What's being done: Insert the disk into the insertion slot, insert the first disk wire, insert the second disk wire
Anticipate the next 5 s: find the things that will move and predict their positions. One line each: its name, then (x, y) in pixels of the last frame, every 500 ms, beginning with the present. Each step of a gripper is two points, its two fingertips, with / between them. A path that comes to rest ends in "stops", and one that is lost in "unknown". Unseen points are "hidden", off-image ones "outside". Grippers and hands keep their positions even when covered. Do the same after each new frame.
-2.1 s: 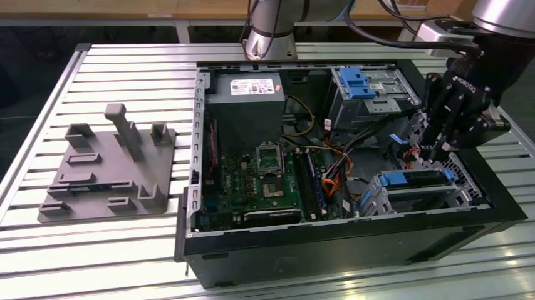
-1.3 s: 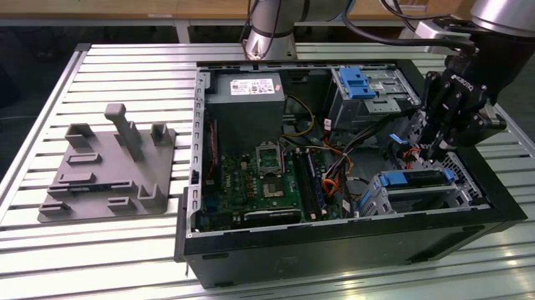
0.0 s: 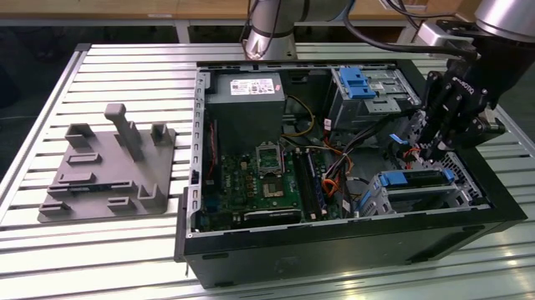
gripper: (423, 144)/(432, 158) (423, 145)/(433, 159) (423, 145)/(433, 159) (424, 147)/(431, 157) (425, 149)/(430, 156) (425, 149)/(430, 156) (426, 151)/(428, 154) (426, 151)/(429, 154) (426, 151)/(428, 154) (427, 152)/(429, 155) (429, 155)/(432, 158)

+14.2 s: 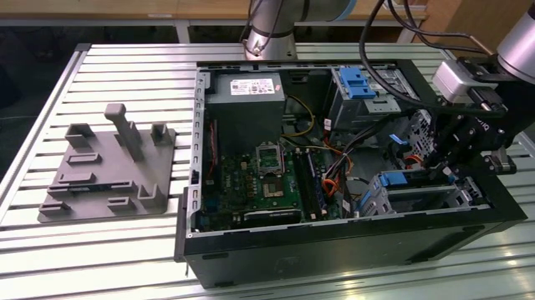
gripper: (430, 169)/(434, 176) (432, 162)/(439, 173) (438, 155)/(446, 166) (439, 154)/(446, 166) (439, 153)/(447, 165) (440, 153)/(447, 164) (440, 153)/(448, 164) (441, 152)/(448, 164) (441, 151)/(448, 163) (436, 145)/(443, 156) (430, 140)/(437, 150)

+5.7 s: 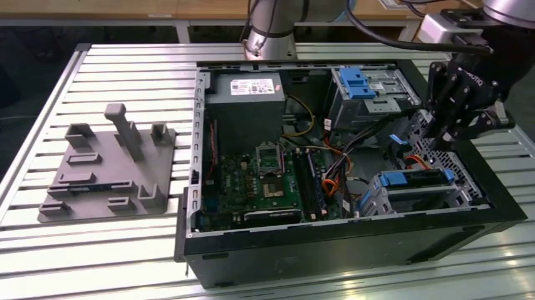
gripper: (429, 138)/(437, 148) (433, 135)/(440, 145) (427, 136)/(434, 146) (423, 136)/(431, 145) (419, 134)/(426, 143) (415, 135)/(422, 144) (408, 134)/(415, 142) (401, 134)/(409, 142) stops

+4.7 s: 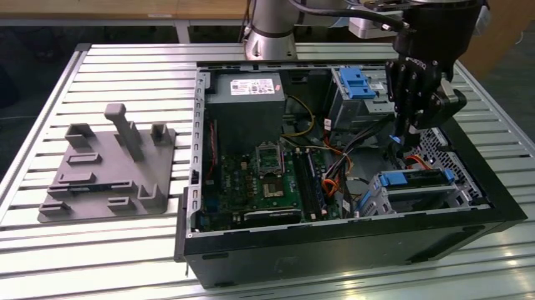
gripper: (400, 136)/(407, 144) (399, 138)/(406, 146) (398, 139)/(405, 147) (397, 141)/(404, 149) (396, 142)/(403, 150) (396, 143)/(403, 151) (396, 144)/(404, 152) stops

